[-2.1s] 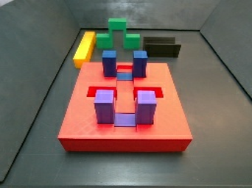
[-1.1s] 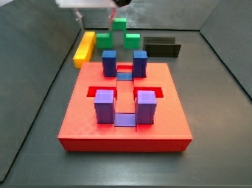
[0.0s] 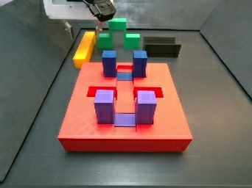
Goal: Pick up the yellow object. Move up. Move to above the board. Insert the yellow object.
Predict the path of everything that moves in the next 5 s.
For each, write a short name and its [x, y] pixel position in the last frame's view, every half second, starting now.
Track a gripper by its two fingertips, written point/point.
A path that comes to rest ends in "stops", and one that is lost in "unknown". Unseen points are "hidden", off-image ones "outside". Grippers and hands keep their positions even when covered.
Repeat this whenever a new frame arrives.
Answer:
yellow bar: [85, 49] [85, 49] [85, 49] [85, 49] [85, 49] [85, 49] [84, 49] [84, 49] [84, 50] [83, 50] [81, 39]
gripper: [97, 38]/[73, 38] [97, 41]/[73, 40] [99, 40]/[76, 40] [98, 45]/[75, 45] [98, 50]/[75, 49] [98, 51]/[75, 50] [90, 51]/[80, 51] [90, 51]/[80, 51] [90, 51]/[79, 51] [89, 52]/[79, 51] [88, 34]/[77, 34]

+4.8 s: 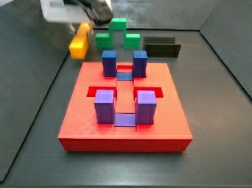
yellow bar: [81, 39] hidden hidden hidden hidden hidden hidden [124, 36] [124, 64] [125, 75] [124, 75]
gripper: [88, 42]/[77, 42] [81, 3]/[69, 3] outside outside outside outside outside [135, 38]/[113, 38] [132, 64]/[112, 65] [134, 71]/[115, 72] [134, 71]/[115, 71]

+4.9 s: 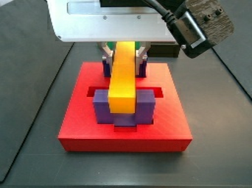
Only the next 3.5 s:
yellow bar: [124, 75] [124, 76] [124, 78] [126, 81] [129, 86] [126, 91] [125, 96] [126, 97]
gripper: [134, 71]/[115, 71] [134, 71]/[115, 71] [134, 71]/[114, 72] [136, 77]/[116, 77] [138, 81]/[119, 81] [134, 87]/[117, 86] [132, 91]/[115, 91] [135, 95]/[118, 94]

